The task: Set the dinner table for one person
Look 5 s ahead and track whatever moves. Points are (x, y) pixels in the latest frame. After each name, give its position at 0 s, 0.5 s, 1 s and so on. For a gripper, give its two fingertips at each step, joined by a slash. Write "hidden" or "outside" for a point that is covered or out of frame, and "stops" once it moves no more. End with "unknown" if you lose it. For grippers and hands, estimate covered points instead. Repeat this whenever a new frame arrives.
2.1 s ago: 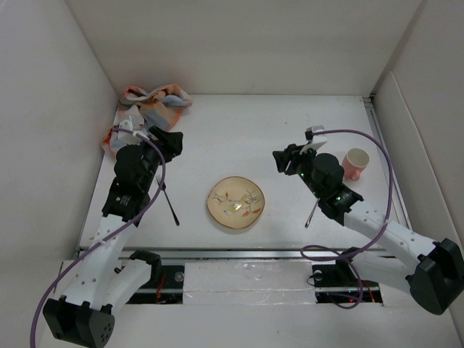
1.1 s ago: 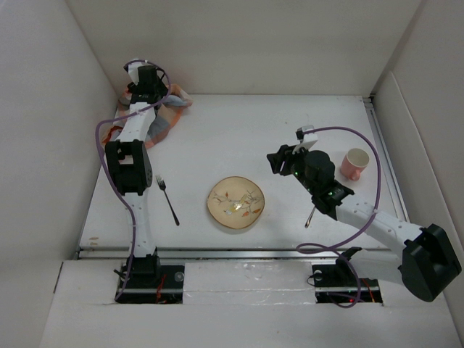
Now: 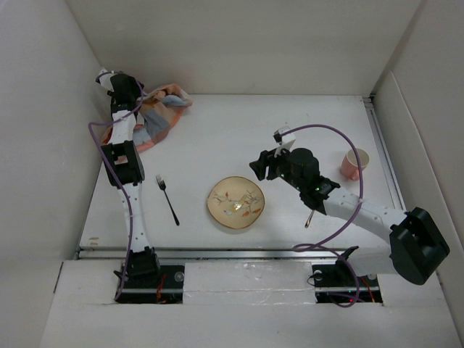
checkered cloth placemat: (146, 119) (155, 121) (216, 134) (231, 137) (231, 138) (231, 138) (231, 120) (232, 78) (239, 129) (242, 143) (243, 144)
robot's left gripper: (130, 91)/(136, 82) (161, 95)/(162, 94) (256, 101)/(261, 99) (223, 98)/(237, 91) (191, 101)/(206, 95) (201, 112)/(210, 109) (205, 99)/(207, 99) (158, 30)/(160, 29) (180, 153)/(187, 145) (179, 148)/(188, 138) (178, 182)/(189, 170)
robot's right gripper: (249, 163)/(261, 157) (250, 159)/(262, 154) (275, 142)/(285, 141) (274, 139)/(286, 139) (255, 120)/(268, 122) (261, 123)/(272, 124) (268, 106)/(268, 106) (300, 29)/(300, 29) (294, 154)/(296, 154) (306, 139)/(314, 140) (306, 169)/(310, 170)

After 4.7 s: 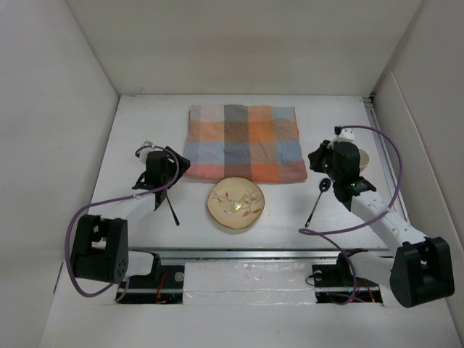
checkered cloth placemat: (243, 144) (243, 144) (243, 144) (243, 144) (243, 120) (247, 113) (247, 107) (243, 111) (241, 127) (242, 135) (243, 140)
robot's left gripper: (176, 173)/(188, 160) (182, 179)/(190, 170) (189, 170)/(190, 169) (187, 166)/(188, 165) (180, 122)/(181, 121) (156, 57)/(158, 55) (180, 75)/(181, 74) (174, 62)/(176, 60) (185, 156)/(186, 155) (186, 160)/(187, 159) (183, 165)/(186, 162)
robot's right gripper: (309, 154)/(309, 154) (303, 170)/(312, 172) (294, 175)/(304, 180) (292, 170)/(297, 175) (301, 126)/(301, 126) (340, 57)/(340, 57) (301, 76)/(301, 76) (304, 57)/(304, 57) (292, 154)/(292, 154) (296, 162)/(296, 162) (299, 167)/(302, 168)

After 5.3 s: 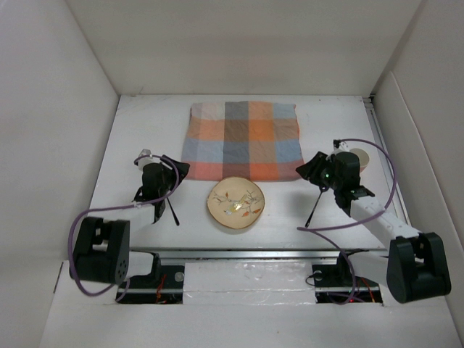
beige plate with bird pattern: (236, 202) (236, 202) (235, 205) (232, 185) (229, 141) (234, 131) (235, 135) stops
robot's left gripper: (179, 173)/(187, 164) (189, 153)/(191, 152) (186, 156)/(192, 156) (176, 153)/(183, 153) (174, 153)/(182, 154) (174, 154)/(181, 154) (173, 154)/(181, 154) (170, 161)/(172, 161) (160, 182)/(167, 179) (165, 195)/(172, 192) (167, 193)/(169, 192)
robot's right gripper: (296, 169)/(300, 171) (264, 198)/(272, 200) (254, 199)/(255, 200) (255, 198)/(255, 198) (251, 129)/(251, 129) (252, 131)/(252, 131) (252, 133)/(255, 136) (257, 116)/(267, 123) (276, 146)/(281, 148) (282, 129)/(289, 130) (287, 133)/(294, 135)

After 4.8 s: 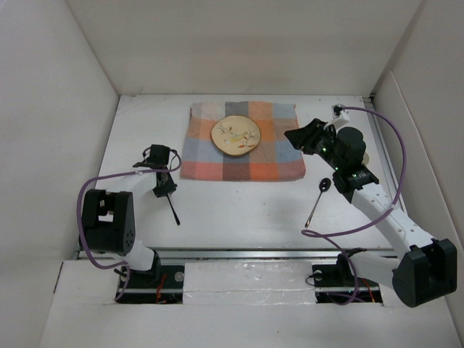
dark metal fork: (169, 199) (167, 196) (188, 132) (208, 137) (203, 137) stops
robot's left gripper: (165, 194)/(170, 192) (165, 188)/(167, 187) (186, 119)/(189, 119) (209, 126)/(211, 127) (201, 125)/(203, 126) (202, 131)/(204, 131) (198, 130)/(207, 131) (213, 109)/(215, 109) (193, 162)/(200, 165) (188, 176)/(195, 180) (194, 178)/(201, 182)
robot's right gripper: (286, 132)/(292, 133) (290, 133)/(296, 135) (288, 137)/(294, 139) (286, 137)/(292, 139) (284, 139)/(291, 141) (283, 140)/(289, 142) (281, 141)/(288, 143) (299, 146)/(299, 146) (316, 193)/(318, 195) (321, 194)/(325, 197) (317, 192)/(322, 194)

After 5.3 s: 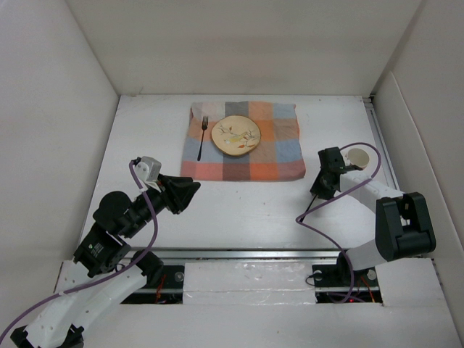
dark metal spoon: (314, 199) (311, 194) (290, 162) (273, 139) (270, 136) stops
pink mug: (355, 164) (355, 164) (355, 164) (355, 164) (355, 164) (355, 164) (355, 164) (355, 164) (355, 164) (355, 164) (333, 140)
robot's right gripper: (314, 194)/(319, 197) (314, 195)/(314, 195) (308, 163)/(308, 163) (269, 135)/(269, 135) (270, 129)/(270, 129) (270, 127)/(270, 127) (269, 134)/(269, 134) (267, 128)/(276, 129) (343, 135)/(343, 135) (344, 152)/(352, 156) (347, 151)/(347, 151)

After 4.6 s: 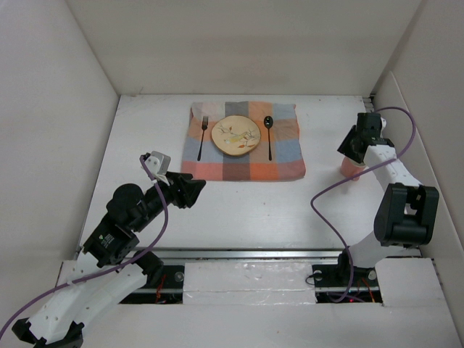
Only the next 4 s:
pink mug: (355, 164) (327, 134) (300, 106) (290, 110) (289, 114) stops
robot's left gripper: (193, 175)/(205, 180) (194, 175)/(206, 180) (194, 174)/(206, 179) (194, 174)/(207, 179) (194, 173)/(206, 178) (194, 173)/(206, 178) (193, 172)/(206, 176) (187, 170)/(202, 173) (150, 168)/(169, 166)
robot's right gripper: (343, 151)/(351, 156) (343, 150)/(343, 150) (295, 95)/(295, 95) (284, 105)/(284, 105) (283, 106)/(283, 106) (283, 109)/(283, 109) (279, 101)/(289, 103) (293, 70)/(316, 76) (344, 128)/(363, 140)

